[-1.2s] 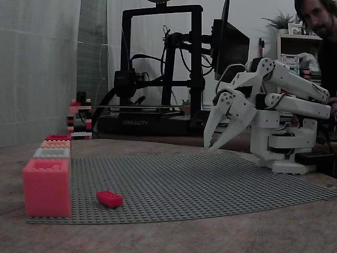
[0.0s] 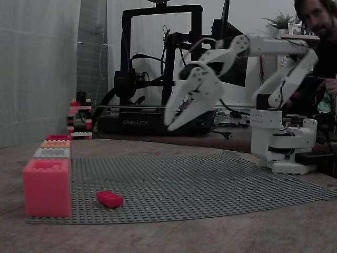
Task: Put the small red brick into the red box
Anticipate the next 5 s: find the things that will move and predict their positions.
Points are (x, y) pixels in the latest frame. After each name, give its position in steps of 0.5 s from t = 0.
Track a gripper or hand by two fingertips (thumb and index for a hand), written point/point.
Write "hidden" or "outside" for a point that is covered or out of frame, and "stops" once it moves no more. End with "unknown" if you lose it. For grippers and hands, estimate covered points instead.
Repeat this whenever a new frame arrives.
small red brick: (110, 199) (110, 199) (110, 199) (110, 199) (110, 199) (110, 199) (110, 199) (107, 188) (98, 160) (89, 132) (81, 115)
human hand: (325, 80)/(326, 85) (316, 77)/(314, 82) (309, 76)/(306, 82) (308, 78)/(305, 82) (308, 79)/(305, 83) (307, 79)/(304, 84) (306, 80)/(303, 86) (306, 79)/(303, 85) (307, 75)/(305, 83) (309, 71)/(307, 80) (308, 71)/(305, 80)
gripper: (171, 127)/(171, 127) (137, 154)/(136, 154) (130, 175)/(119, 173) (126, 188)/(106, 186) (128, 196)/(107, 194) (123, 203)/(104, 200) (118, 201)/(103, 198) (117, 206)/(108, 204) (114, 205)/(106, 203) (98, 154)/(90, 150) (70, 113)/(65, 108)

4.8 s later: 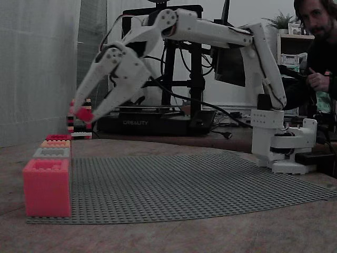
small red brick: (84, 115) (75, 116) (66, 118) (64, 124) hidden hidden hidden hidden hidden hidden hidden
human hand: (310, 69)/(308, 79) (305, 73)/(302, 82) (299, 77)/(296, 85) (296, 80)/(293, 87) (297, 78)/(294, 86) (305, 75)/(302, 81) (315, 73)/(311, 78) outside outside outside outside
gripper: (86, 123)/(79, 118) (62, 115)/(58, 110) (63, 122)/(59, 118) (64, 128)/(61, 124) (64, 135)/(57, 127) (67, 118)/(67, 118) (121, 119)/(121, 119) (194, 142)/(194, 142) (204, 143)/(204, 143) (209, 151)/(209, 151) (208, 149)/(208, 149)

